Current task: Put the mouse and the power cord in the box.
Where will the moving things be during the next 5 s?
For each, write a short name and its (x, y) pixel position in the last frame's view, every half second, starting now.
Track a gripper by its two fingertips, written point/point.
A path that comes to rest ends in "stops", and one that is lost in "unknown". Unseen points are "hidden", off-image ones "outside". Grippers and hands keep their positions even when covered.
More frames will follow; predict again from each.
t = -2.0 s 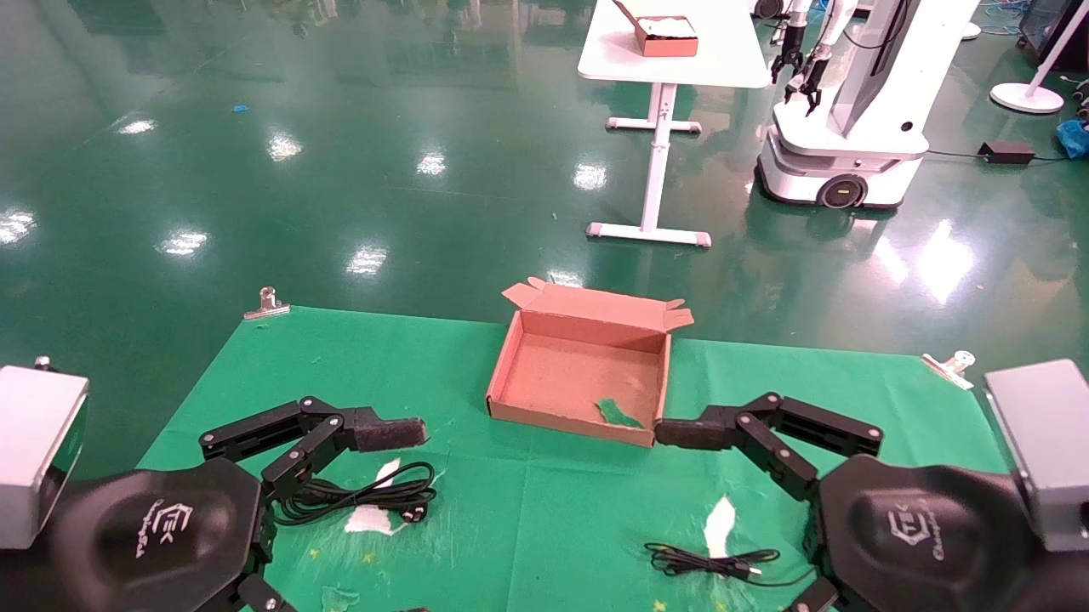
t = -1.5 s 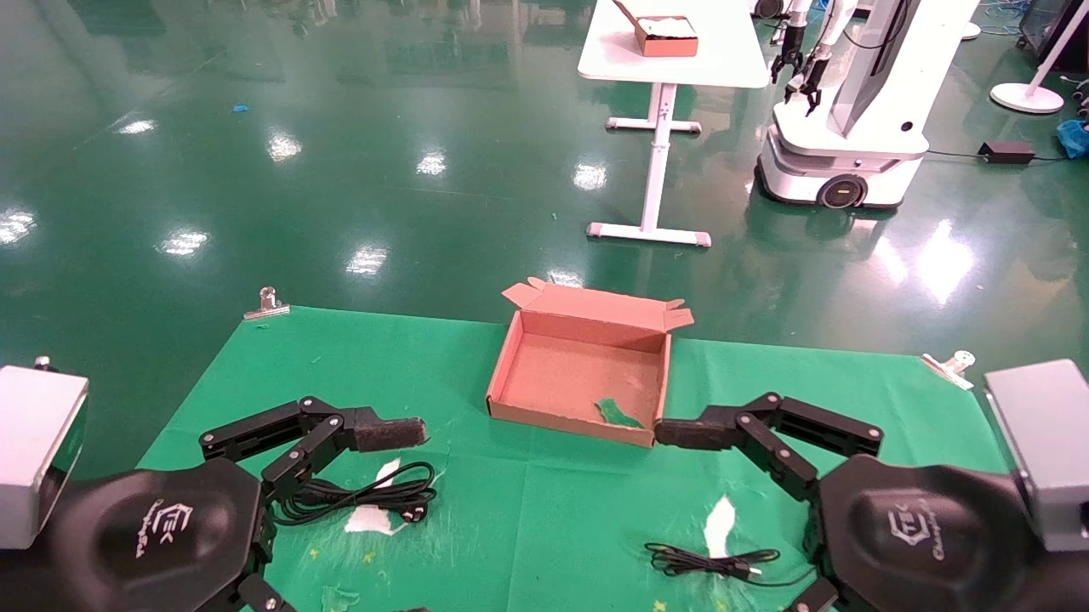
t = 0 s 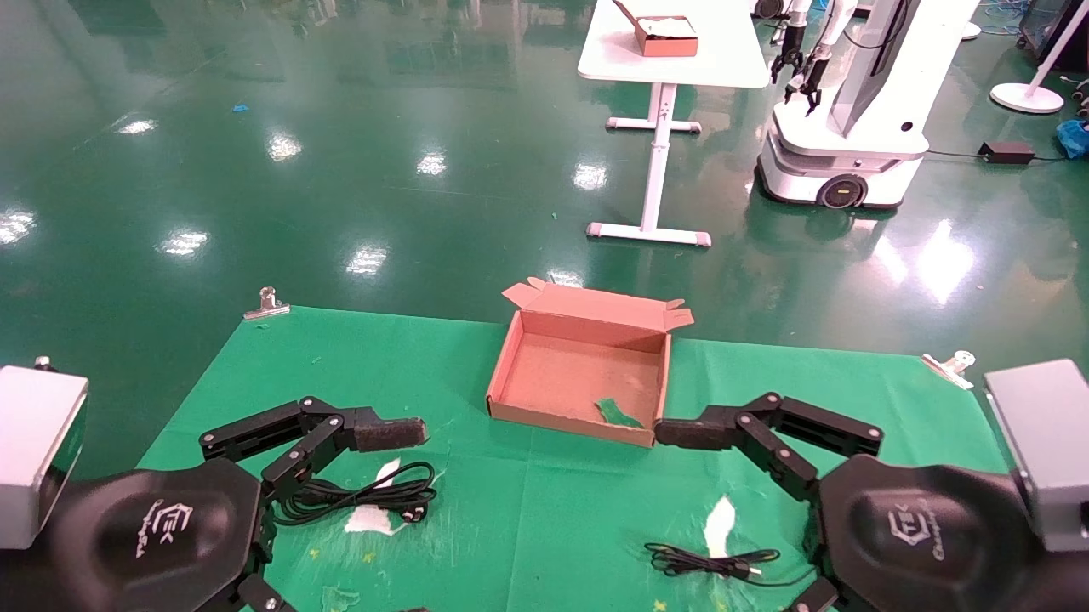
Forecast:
robot's left gripper: (412, 605)/(411, 455) (412, 605)/(411, 455) outside/(413, 470) (405, 599)/(408, 499) (361, 546)/(365, 474) (345, 533)/(350, 467) (335, 533)/(341, 468) (331, 531)/(337, 467) (334, 527)/(340, 471) (339, 515)/(342, 484) (341, 502)/(342, 493)
robot's right gripper: (664, 578)/(674, 433) (664, 578)/(674, 433) (675, 594)/(681, 452) (746, 578)/(750, 481) (764, 576)/(754, 499) (742, 578)/(726, 505) (732, 585)/(718, 513) (731, 585)/(718, 514) (727, 580)/(716, 520) (720, 567)/(715, 534) (718, 552)/(716, 542)

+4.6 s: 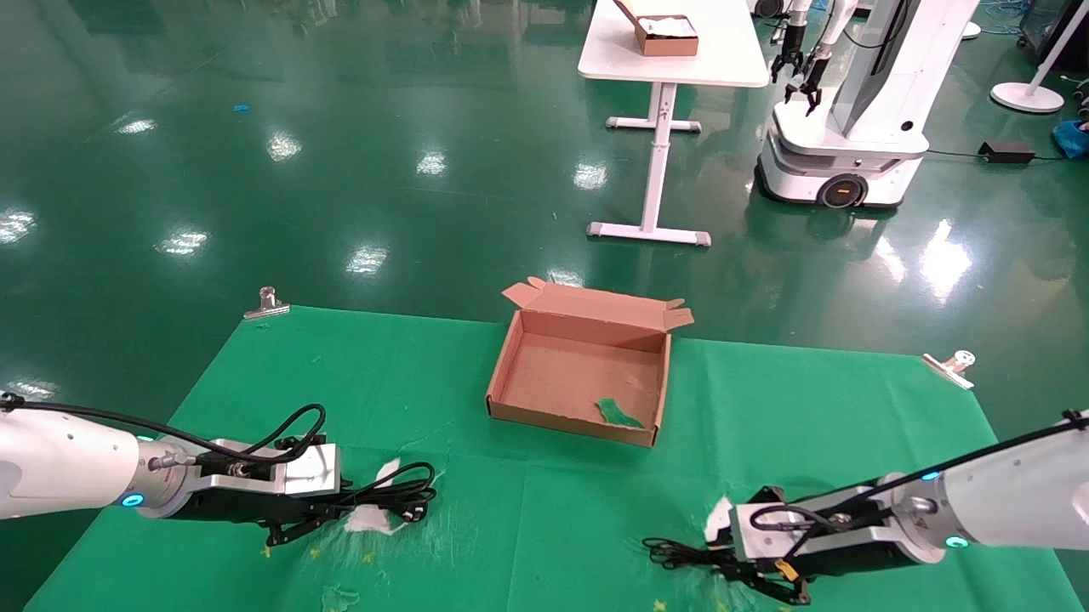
black wired mouse: hidden hidden (815, 450) (579, 325) (592, 396) stops
bundled black power cord: (352, 495) (359, 487) (384, 317) (427, 96) (399, 186) (458, 211) (543, 252) (586, 354) (582, 380) (578, 405) (578, 405)
robot's left gripper: (340, 511)/(343, 488) (341, 490)/(341, 482) (388, 305)/(386, 299) (407, 147)/(403, 141) (392, 205)/(389, 199) (441, 220)/(439, 215) (546, 299)/(544, 293) (573, 358)/(571, 352) (576, 369)/(570, 356) (572, 391)/(553, 357) (537, 419)/(508, 356)
robot's right gripper: (719, 563)/(715, 538) (721, 535)/(720, 528) (735, 339)/(735, 334) (610, 281)/(611, 276) (614, 330)/(616, 326) (640, 295)/(644, 286) (763, 220)/(777, 189) (792, 223)/(816, 163) (762, 238)/(795, 170) (717, 263)/(757, 196) (686, 316)/(724, 241)

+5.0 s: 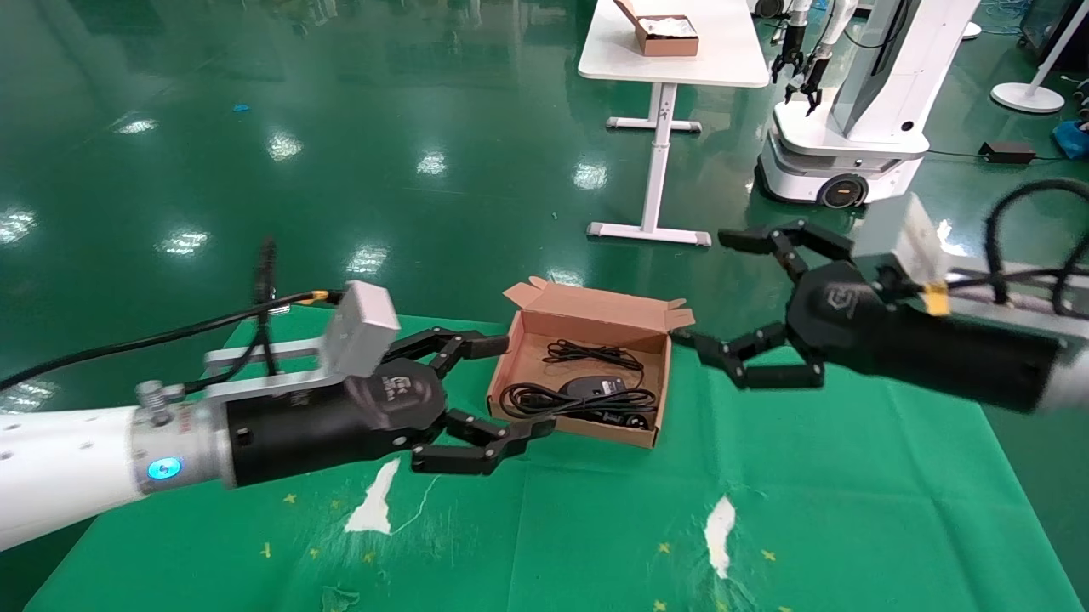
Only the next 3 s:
robot's left gripper: (540, 417)/(512, 356) (478, 483)/(456, 385) outside/(406, 463) outside/(406, 463) (409, 609)/(408, 457) stops
robot's right gripper: (688, 311)/(726, 237) (666, 433)/(692, 331) (663, 600)/(670, 448) (664, 595)/(671, 444) (664, 588)/(672, 440) stops

